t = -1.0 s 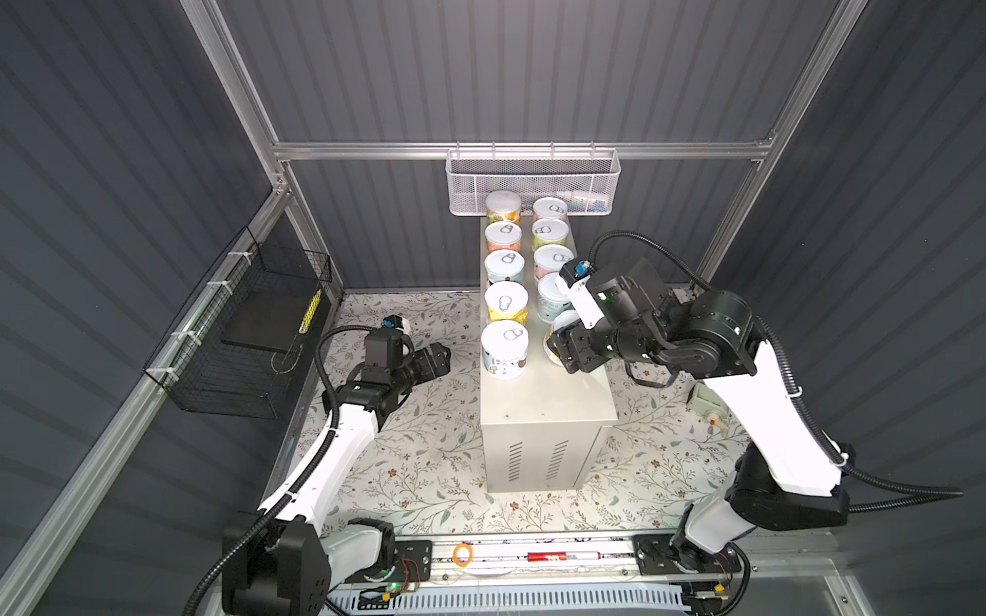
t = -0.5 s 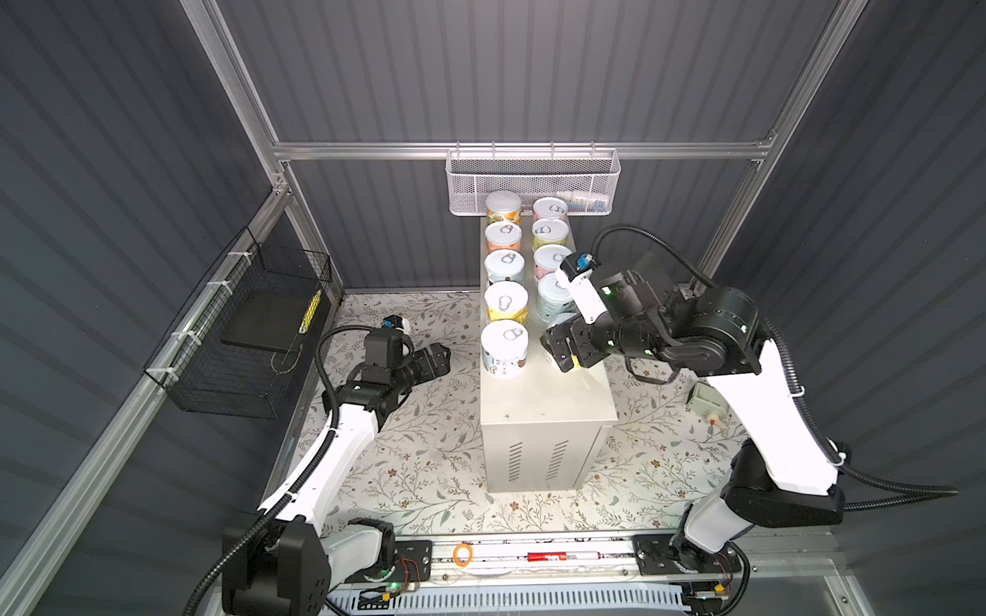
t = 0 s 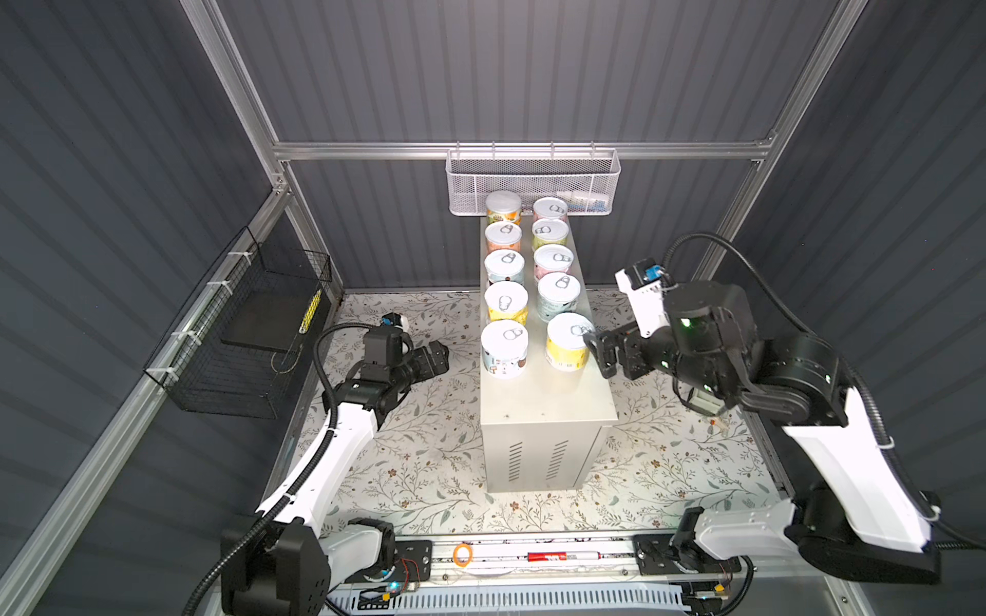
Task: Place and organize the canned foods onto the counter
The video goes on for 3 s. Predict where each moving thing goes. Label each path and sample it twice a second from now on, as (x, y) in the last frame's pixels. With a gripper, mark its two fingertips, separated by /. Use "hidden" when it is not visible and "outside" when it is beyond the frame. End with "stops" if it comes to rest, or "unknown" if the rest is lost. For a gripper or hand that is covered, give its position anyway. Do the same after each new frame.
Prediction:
robot's left gripper: (412, 361)/(446, 350) (395, 373)/(433, 361) (408, 386)/(449, 385) (355, 394)/(392, 383) (369, 383)/(405, 374) (370, 379)/(406, 371) unknown
robot's right gripper: (582, 336)/(629, 316) (621, 361)/(667, 361) (626, 382)/(667, 388) (618, 378)/(658, 380) (651, 371)/(690, 379) (652, 363)/(690, 371) unknown

